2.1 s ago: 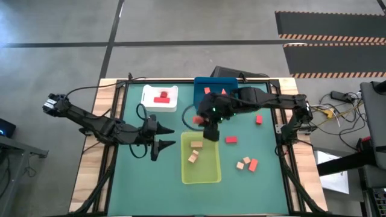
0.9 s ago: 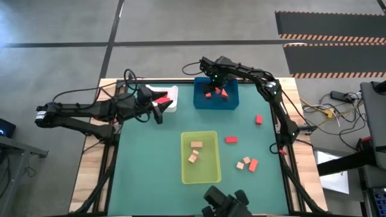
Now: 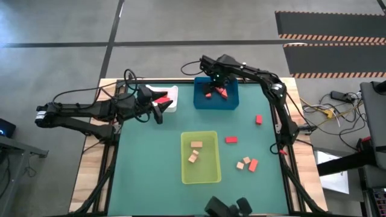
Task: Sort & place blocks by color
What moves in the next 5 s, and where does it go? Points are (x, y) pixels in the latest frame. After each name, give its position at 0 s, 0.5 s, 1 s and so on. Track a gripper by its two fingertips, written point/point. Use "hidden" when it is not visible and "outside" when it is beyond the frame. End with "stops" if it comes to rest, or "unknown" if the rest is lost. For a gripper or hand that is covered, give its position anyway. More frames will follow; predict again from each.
red rectangular block: (231, 140) (231, 140) (231, 140) (231, 140) (231, 140) hidden hidden (203, 106) (197, 104) (190, 102) (184, 99)
robot's left gripper: (168, 93)/(173, 100) (168, 93)/(173, 100) (168, 93)/(173, 100) (168, 94)/(173, 101) (169, 94)/(173, 102) (169, 95)/(174, 102) (170, 93)/(174, 100) (172, 90)/(176, 97) (182, 93)/(184, 101) (186, 96)/(187, 100) (186, 97)/(186, 98)
robot's right gripper: (211, 90)/(216, 87) (210, 95)/(215, 93) (221, 127)/(225, 124) (225, 146)/(226, 139) (229, 146)/(230, 139) (228, 145)/(228, 138) (225, 139)/(225, 138) (204, 110)/(204, 109) (188, 100)/(189, 99) (187, 101)/(187, 100) (187, 106)/(187, 103)

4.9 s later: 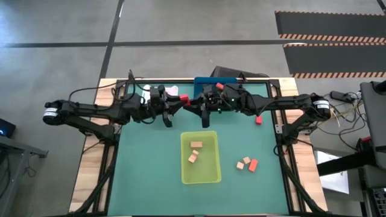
red rectangular block: (185, 100) (178, 96) (156, 97) (151, 95) (150, 98) stops
robot's left gripper: (186, 98)/(186, 99) (185, 96)/(186, 97) (168, 91)/(169, 93) (155, 93)/(156, 94) (151, 96)/(153, 98) (150, 95)/(153, 97) (155, 89)/(158, 92) (167, 79)/(170, 82) (169, 78)/(172, 81) stops
robot's right gripper: (187, 105)/(187, 102) (191, 107)/(192, 102) (200, 106)/(202, 101) (200, 105)/(201, 100) (200, 104)/(201, 100) (200, 104)/(201, 100) (211, 110)/(214, 108) (226, 114)/(229, 113) (235, 117)/(243, 116) (248, 120)/(256, 120) (250, 120)/(258, 121)

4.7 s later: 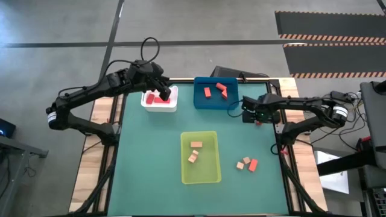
red rectangular block: (259, 119) hidden hidden (231, 101) (214, 101) (202, 106) (192, 107) (190, 108) (190, 109) (183, 110) (171, 111)
robot's left gripper: (170, 79)/(172, 82) (171, 80)/(173, 83) (171, 80)/(174, 83) (174, 79)/(177, 82) (183, 82)/(184, 85) (189, 93)/(188, 97) (193, 101)/(192, 105) (192, 105)/(192, 107) (193, 104)/(193, 105) (187, 107)/(187, 108) (176, 109)/(176, 109)
robot's right gripper: (249, 120)/(258, 120) (250, 120)/(256, 120) (249, 119)/(253, 120) (230, 104)/(232, 103) (217, 103)/(216, 102) (212, 107)/(208, 106) (203, 110)/(198, 109) (200, 111)/(196, 110) (201, 111)/(193, 109) (199, 103)/(193, 103) (194, 107)/(192, 108)

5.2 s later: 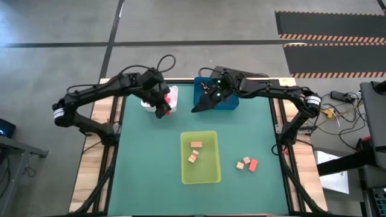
red rectangular block: (167, 110) (167, 96) stops
robot's left gripper: (170, 108)/(171, 108) (167, 96)/(168, 97) (171, 90)/(172, 90) (171, 91)/(172, 92) (171, 90)/(173, 92) (169, 87)/(172, 89) (169, 79)/(172, 82) stops
robot's right gripper: (193, 110)/(194, 110) (200, 109)/(204, 106) (200, 108)/(204, 106) (200, 108)/(204, 106) (200, 110)/(204, 107) (206, 130)/(211, 126) (216, 144)/(222, 140) (231, 157)/(238, 153) (239, 166)/(247, 162) (238, 164)/(244, 162) (240, 163)/(242, 162)

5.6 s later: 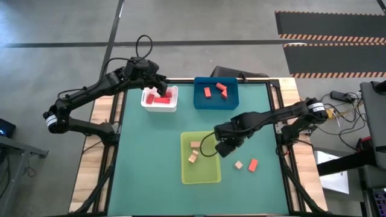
robot's left gripper: (167, 78)/(169, 80) (169, 82)/(171, 85) (172, 93)/(174, 96) (174, 102)/(174, 105) stops
robot's right gripper: (227, 151)/(229, 150) (212, 144)/(212, 143) (203, 148)/(203, 147) (203, 151)/(203, 151) (201, 153)/(202, 149) (203, 153)/(204, 148) (221, 160)/(224, 155) (233, 169)/(238, 163) (234, 172)/(239, 166) stops

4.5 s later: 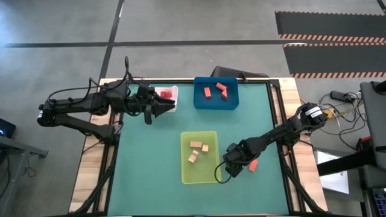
robot's left gripper: (175, 102)/(175, 105) (175, 102)/(175, 105) (175, 102)/(175, 105) (175, 102)/(175, 105) (175, 102)/(175, 105) (175, 104)/(175, 107) (174, 104)/(174, 107) (174, 104)/(174, 107) (174, 104)/(175, 107) (174, 99)/(175, 102) (171, 89)/(173, 93)
robot's right gripper: (234, 171)/(238, 167) (235, 170)/(237, 167) (233, 164)/(236, 162) (225, 155)/(228, 152) (204, 159)/(206, 155) (202, 166)/(203, 161) (205, 167)/(205, 163) (204, 168)/(204, 161) (205, 163)/(206, 156) (214, 150)/(218, 145) (228, 154)/(233, 152)

